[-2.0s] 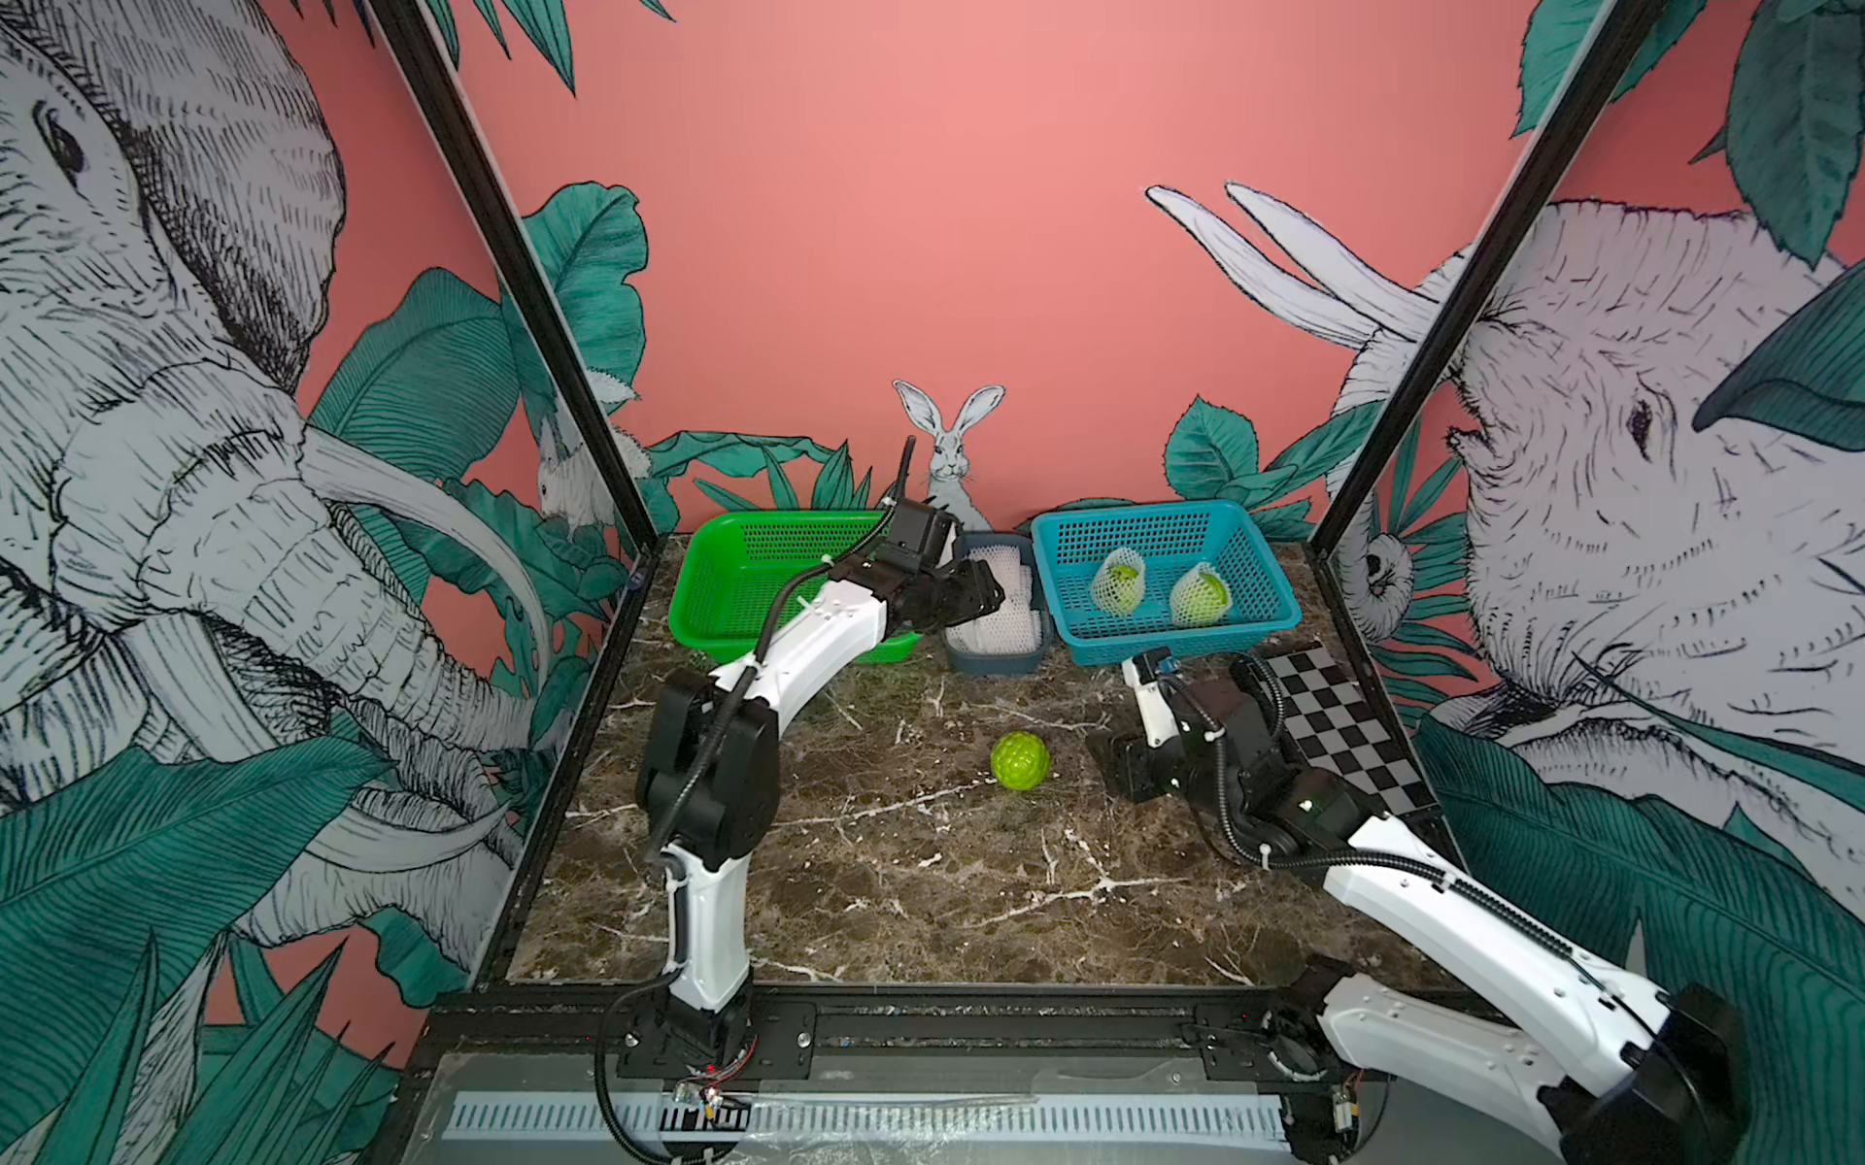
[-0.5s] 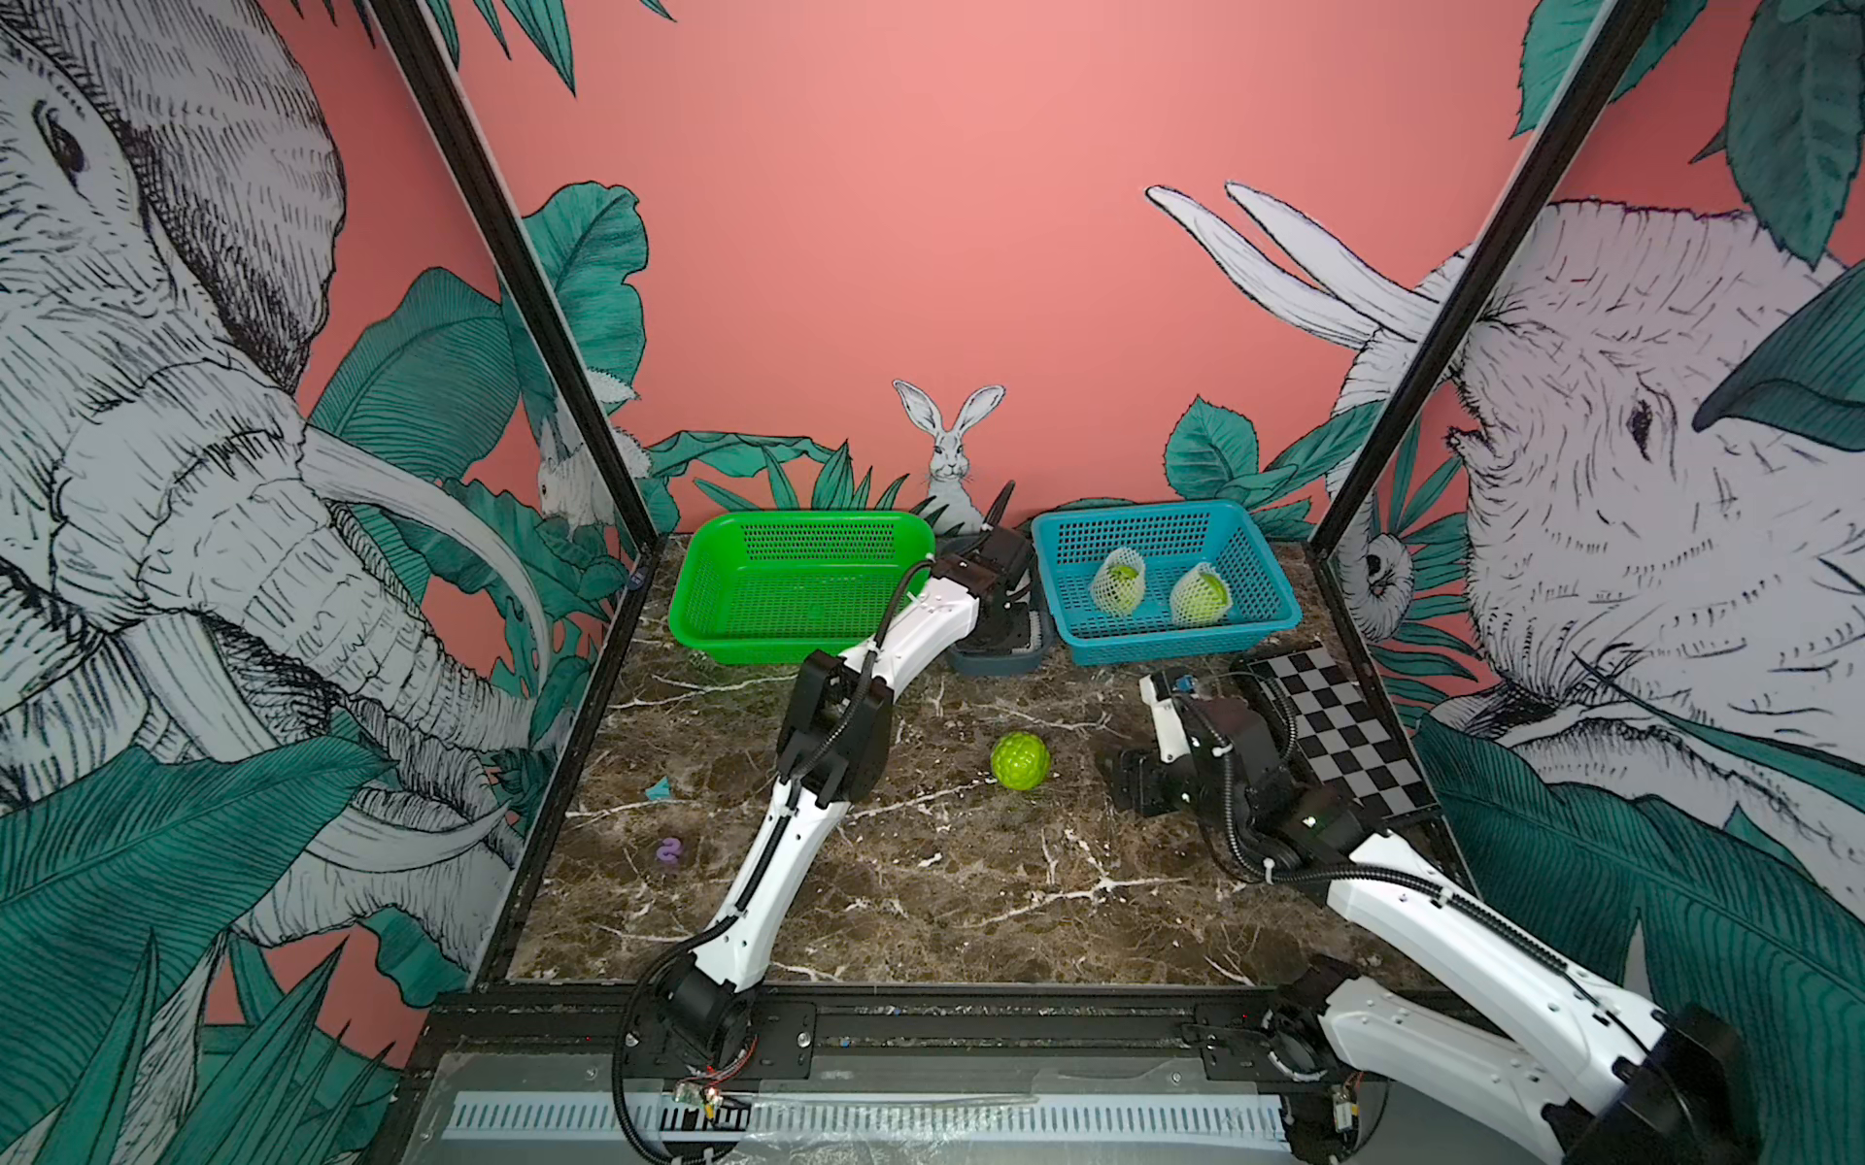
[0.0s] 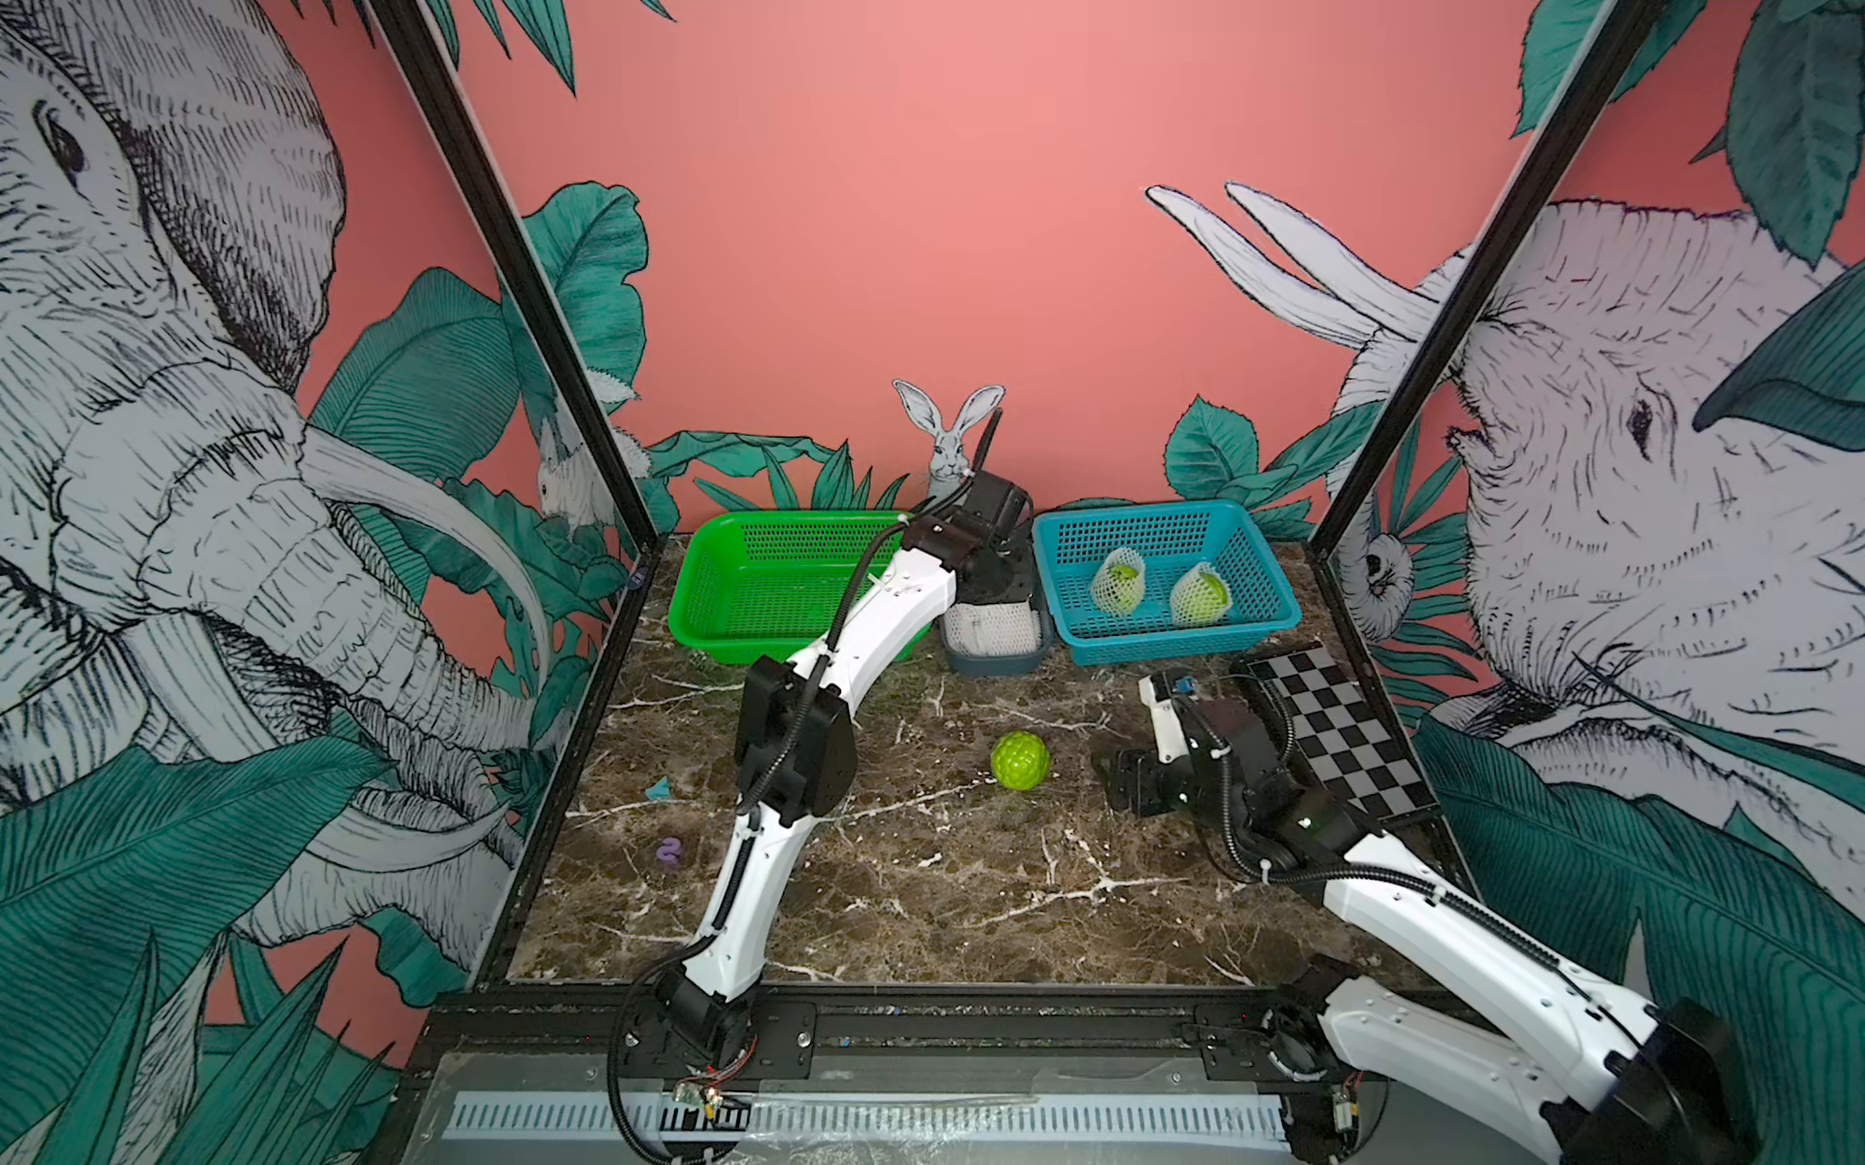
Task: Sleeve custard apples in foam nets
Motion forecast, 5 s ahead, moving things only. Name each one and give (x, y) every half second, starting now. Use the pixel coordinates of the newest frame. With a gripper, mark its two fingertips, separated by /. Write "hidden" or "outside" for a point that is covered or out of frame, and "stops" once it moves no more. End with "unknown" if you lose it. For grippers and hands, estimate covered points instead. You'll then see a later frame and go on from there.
white foam net: (994, 612) hidden hidden hidden (994, 604) (994, 589) (992, 613) (1029, 647) (1052, 702) stops
left gripper: (985, 603)/(1008, 597) (988, 632)/(1008, 623) (991, 641)/(1002, 635) (989, 633)/(998, 627) (989, 620)/(997, 613) (988, 613)/(994, 605) (974, 649)/(979, 640) (1005, 674)/(1006, 668) (1023, 719)/(1023, 714) stops
right gripper: (1101, 775)/(1099, 757) (1101, 775)/(1099, 757) (1101, 775)/(1099, 757) (1096, 773)/(1093, 756) (1088, 764)/(1085, 746) (1071, 725)/(1065, 704) (1077, 683)/(1074, 663) (1084, 661)/(1083, 641) (1084, 661)/(1087, 641) (1067, 683)/(1071, 665) (1051, 707)/(1056, 693)

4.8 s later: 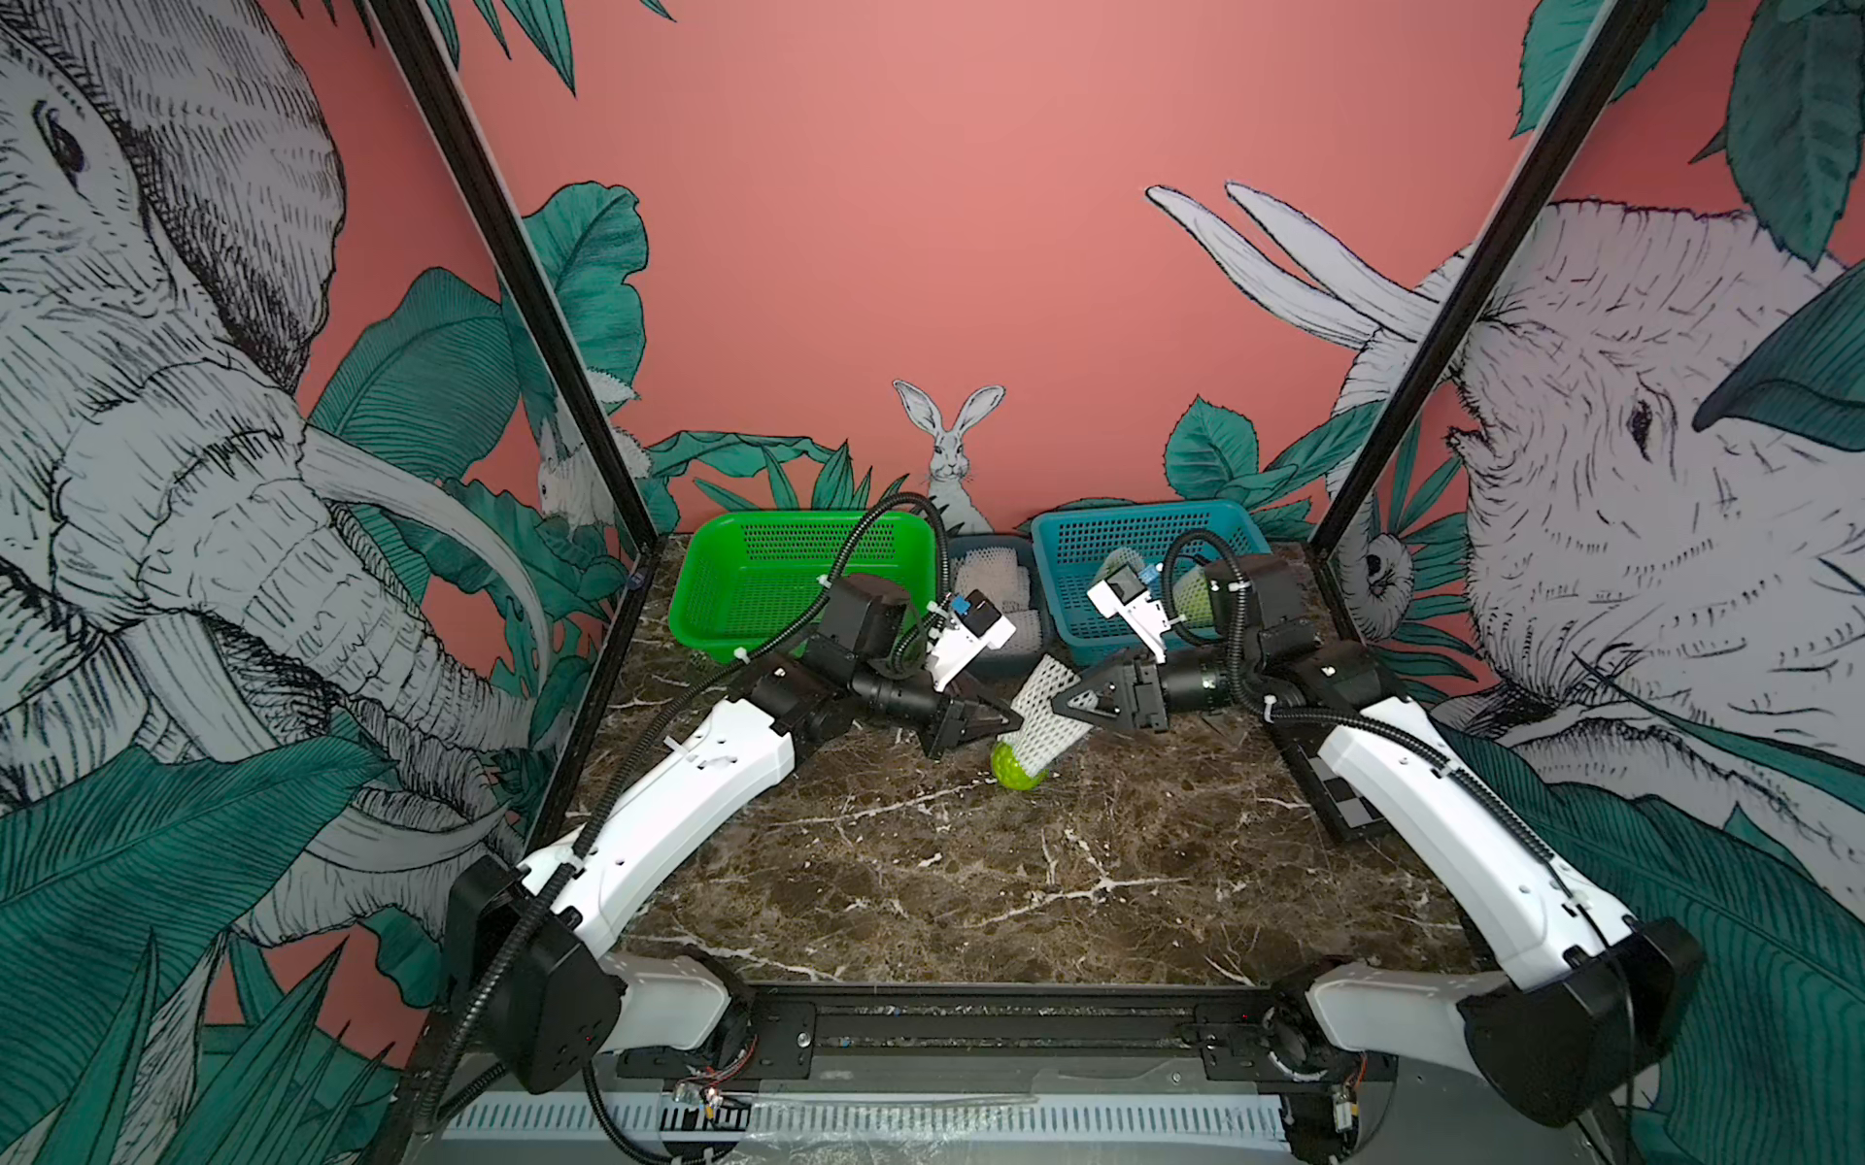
white foam net: (1046, 714) (1049, 711) (1042, 693) (1035, 675) (1027, 658) (1021, 641) (1015, 625) (1016, 595) (1028, 569) stops
left gripper: (1023, 725)/(1023, 719) (1008, 702)/(1008, 696) (1005, 692)/(1005, 685) (1002, 681)/(1002, 673) (999, 669)/(998, 660) (994, 649)/(993, 642) (990, 629)/(988, 623) (992, 602)/(989, 593) (1001, 581)/(996, 574) stops
right gripper: (1049, 708)/(1055, 693) (1055, 705)/(1058, 693) (1048, 690)/(1052, 679) (1040, 676)/(1045, 664) (1040, 663)/(1045, 651) (1066, 658)/(1069, 644) (1092, 653)/(1093, 636) (1090, 640)/(1088, 624) (1044, 608)/(1049, 596) (1017, 584)/(1026, 575) (1017, 572)/(1026, 562)

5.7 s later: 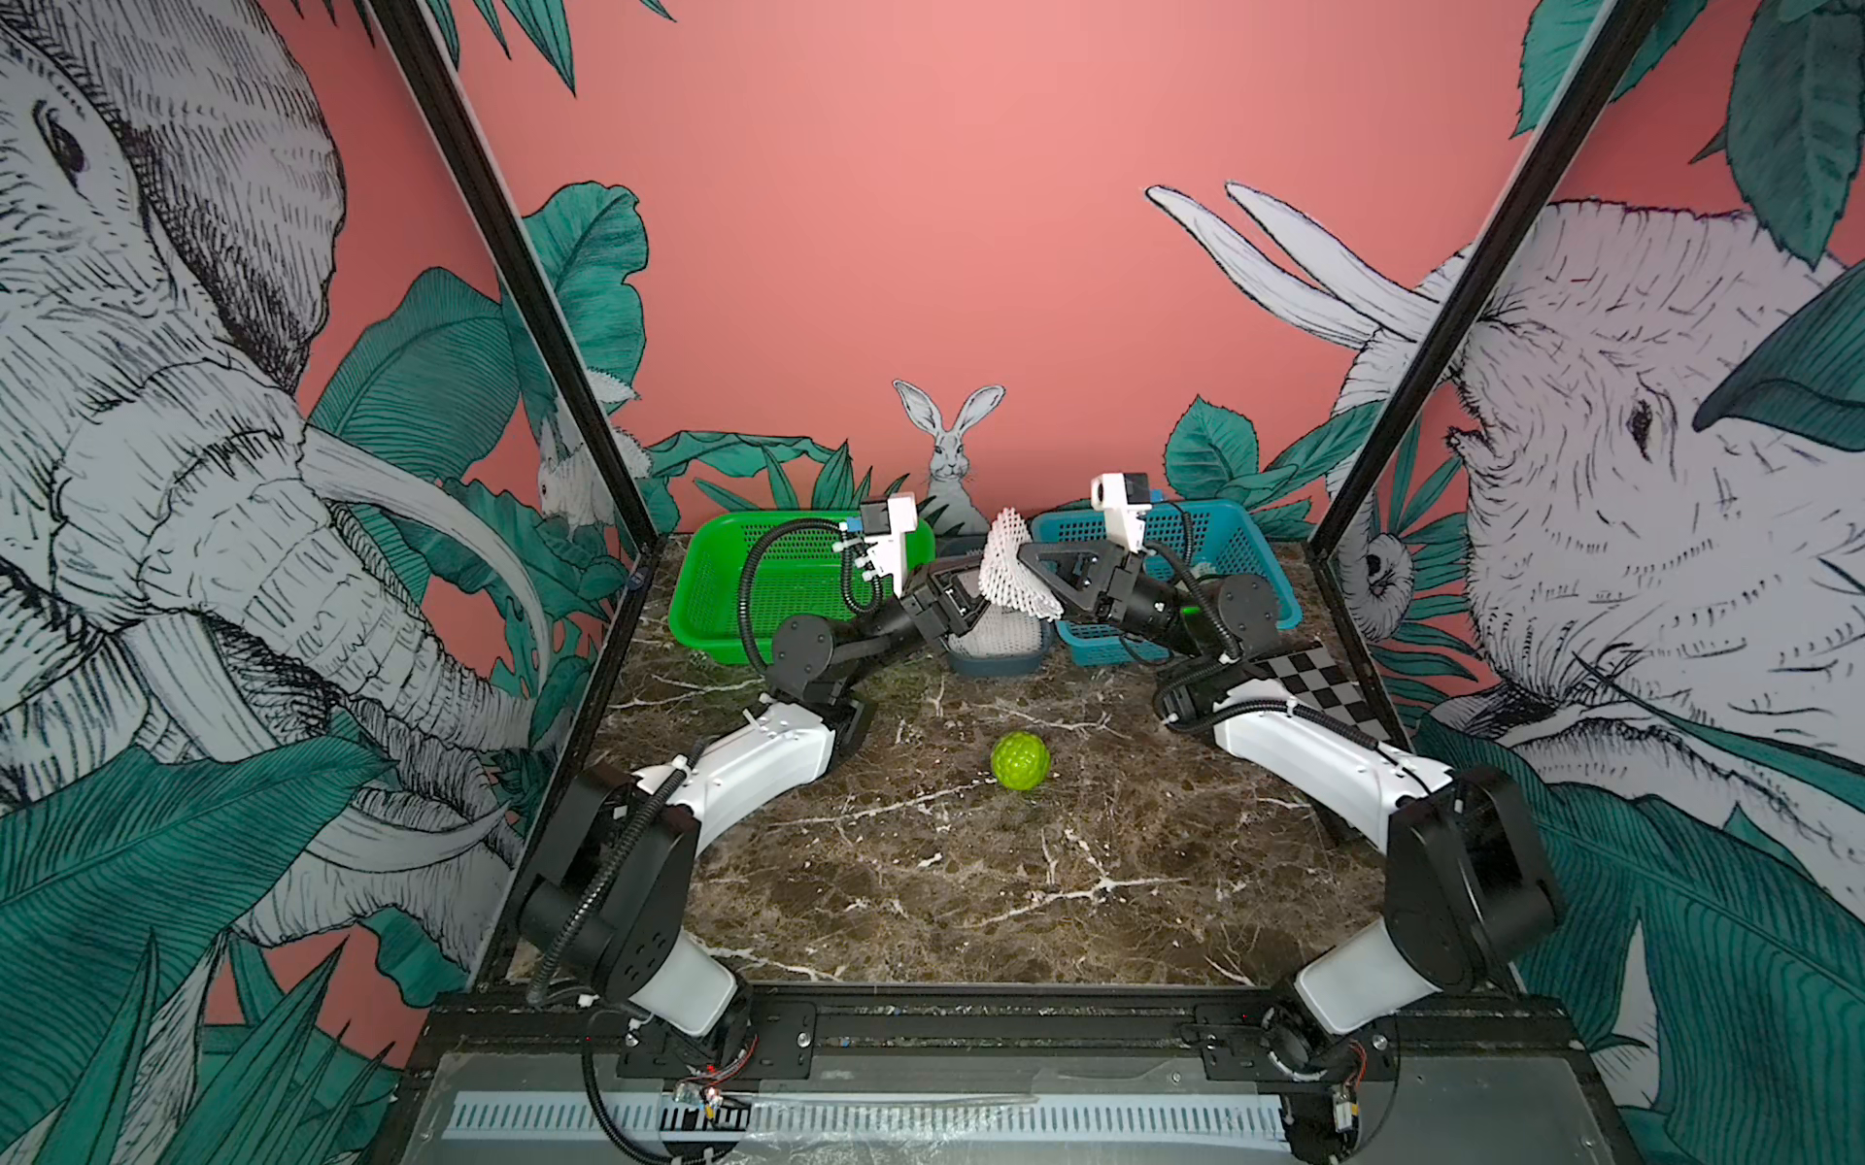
white foam net: (1014, 568) (1035, 568) (1023, 559) (1033, 564) (1036, 589) (1032, 625) (1032, 665) (1034, 691) (1032, 703) (1032, 716) (1026, 724)
left gripper: (994, 591)/(982, 565) (1011, 597)/(999, 559) (1026, 577)/(1002, 556) (1018, 582)/(1005, 570) (1007, 610)/(1002, 602) (1001, 645)/(998, 639) (1004, 683)/(1001, 677) (1008, 714)/(1005, 705) (1006, 724)/(1003, 718) (1005, 730)/(1002, 724) (1003, 739)/(1000, 733)
right gripper: (1017, 556)/(1026, 545) (1035, 553)/(1040, 545) (1046, 559)/(1052, 550) (1058, 581)/(1071, 563) (1065, 614)/(1078, 595) (1061, 641)/(1069, 631) (1058, 677)/(1064, 670) (1058, 703)/(1064, 697) (1055, 715)/(1061, 709) (1048, 735)/(1054, 727) (1047, 737)/(1053, 729)

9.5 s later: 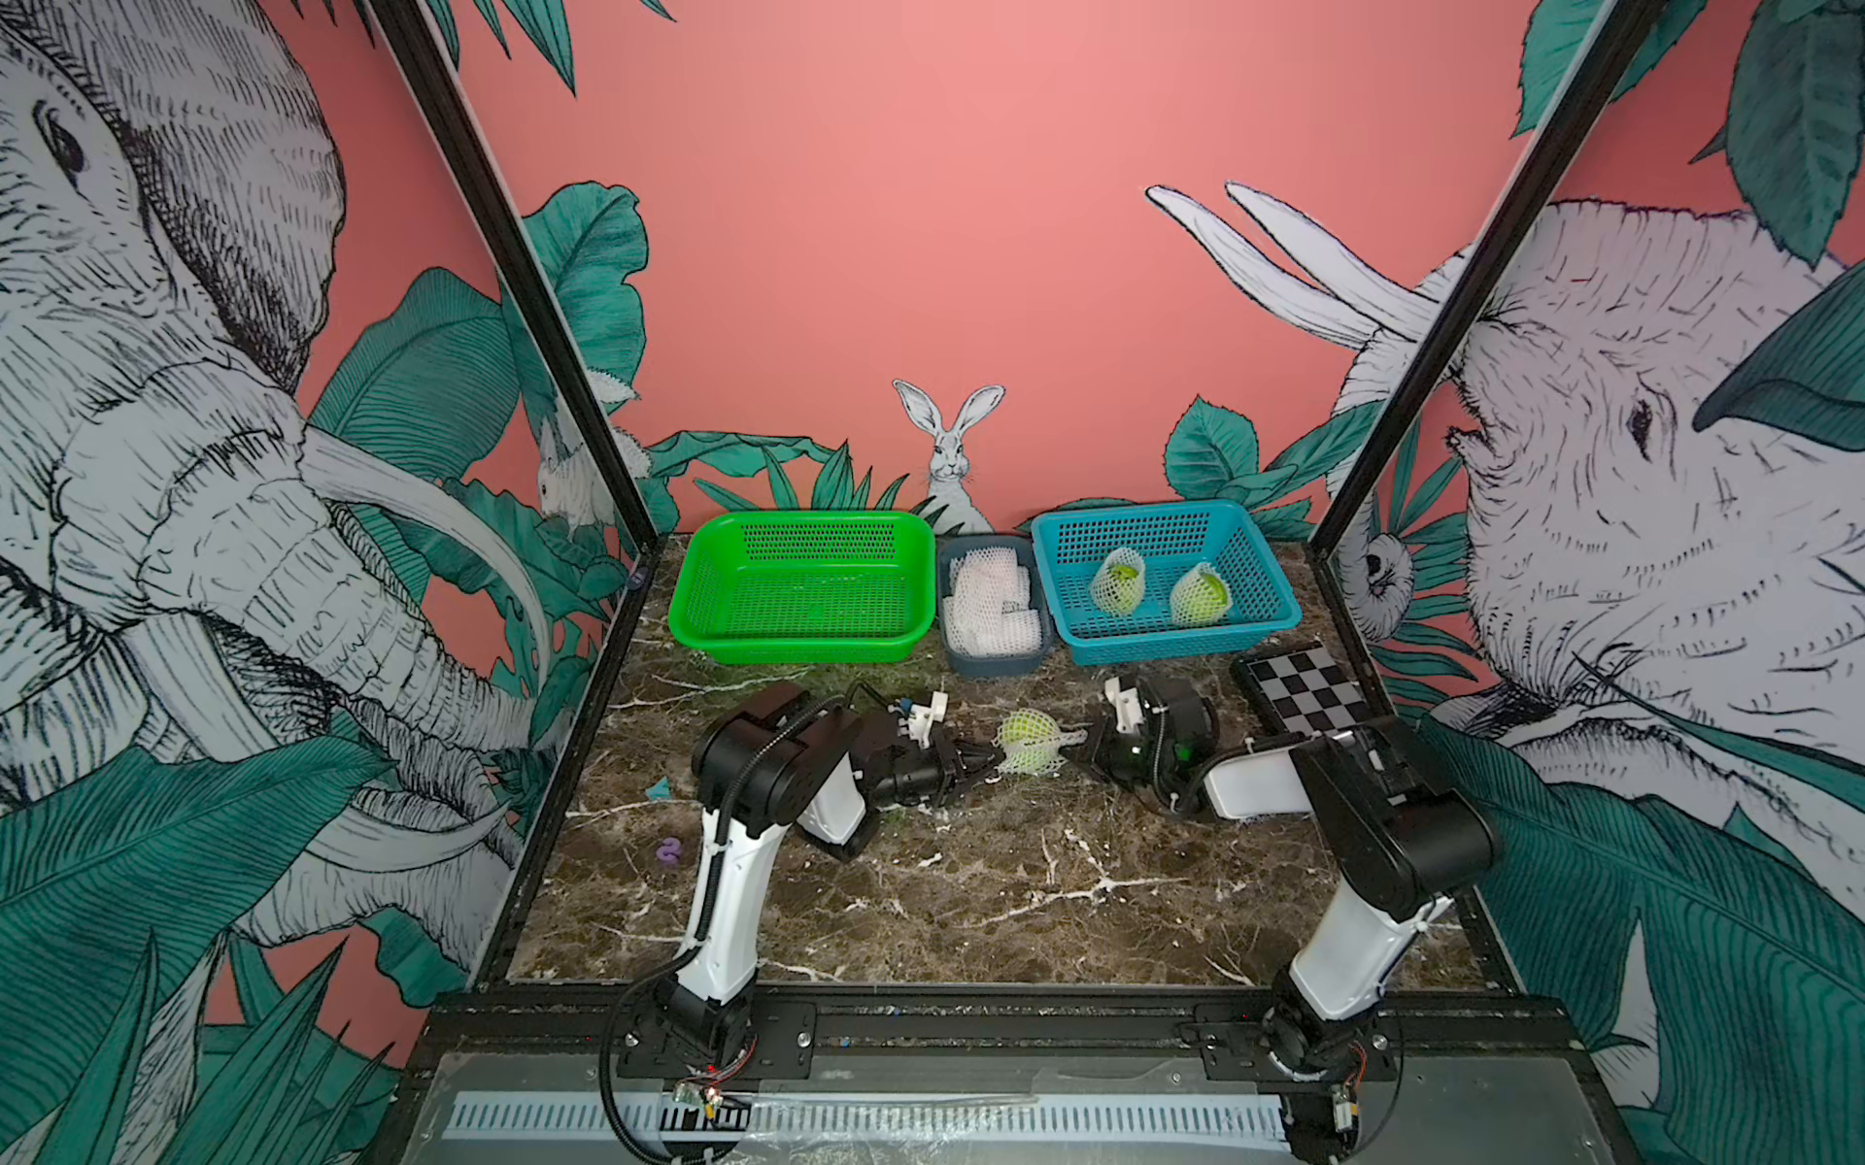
left gripper: (1005, 757)/(1005, 751) (999, 757)/(999, 751) (999, 748)/(998, 742) (1001, 746)/(998, 740) (1003, 746)/(1001, 740) (1005, 746)/(1002, 740) (1002, 746)/(999, 740) (1002, 747)/(999, 740) (996, 755)/(994, 741) (978, 756)/(979, 733) (968, 757)/(970, 728)
right gripper: (1061, 754)/(1084, 728) (1055, 749)/(1069, 731) (1055, 740)/(1065, 724) (1045, 739)/(1061, 723) (1030, 743)/(1056, 729) (1015, 746)/(1051, 734) (1008, 747)/(1047, 734) (1008, 742)/(1049, 733) (1006, 743)/(1046, 737) (995, 761)/(1030, 766) (988, 773)/(1021, 785)

